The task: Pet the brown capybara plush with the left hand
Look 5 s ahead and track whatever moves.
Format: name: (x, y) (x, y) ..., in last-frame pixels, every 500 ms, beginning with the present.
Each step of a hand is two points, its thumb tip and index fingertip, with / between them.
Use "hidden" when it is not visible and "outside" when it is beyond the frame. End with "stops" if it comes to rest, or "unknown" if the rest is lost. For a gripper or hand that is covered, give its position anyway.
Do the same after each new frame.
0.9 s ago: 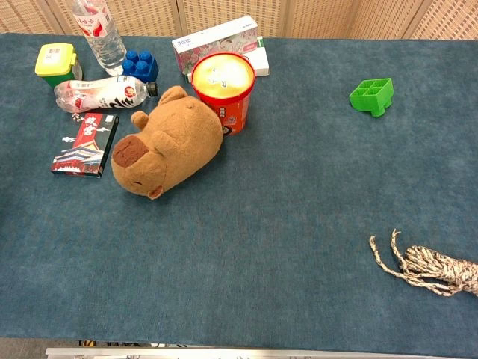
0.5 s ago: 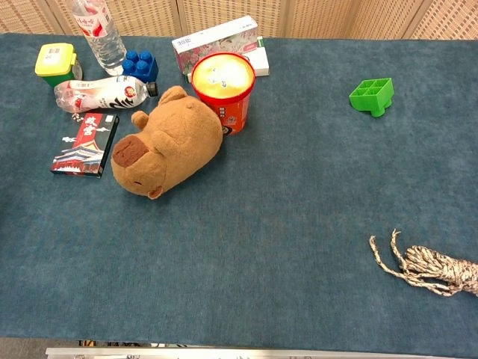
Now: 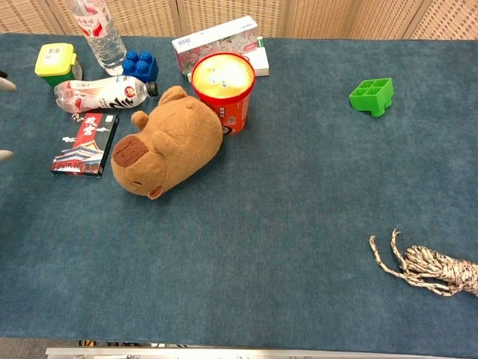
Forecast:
brown capybara plush: (167, 144) (167, 144) (167, 144) (167, 144) (167, 144) (167, 145) (167, 148) (168, 147) (171, 149) (174, 151) (175, 152)
left robot hand: (12, 153)/(15, 87) (87, 109)/(108, 78) (128, 88)/(151, 73) (155, 95)/(176, 76) (161, 115)/(186, 87) (163, 132)/(188, 97) (159, 146)/(185, 108) (161, 132)/(186, 93) (165, 149)/(191, 108) (168, 159)/(198, 114) (173, 152)/(203, 99)

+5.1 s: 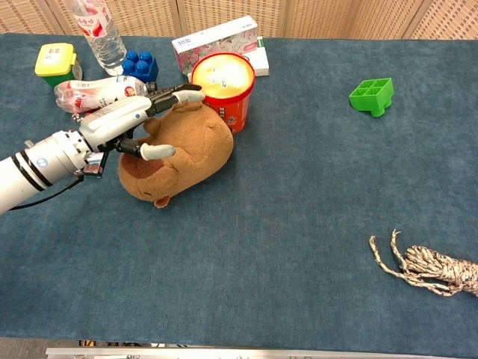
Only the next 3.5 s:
brown capybara plush: (176, 153) (178, 154) (175, 152) (180, 155) (176, 152) (168, 145) stops
left robot hand: (174, 150)/(204, 96) (178, 175)/(209, 118) (174, 170)/(205, 114) (177, 174)/(212, 114) (176, 175)/(206, 117) (161, 161)/(185, 101) (136, 141)/(156, 81) (105, 135)/(107, 59)

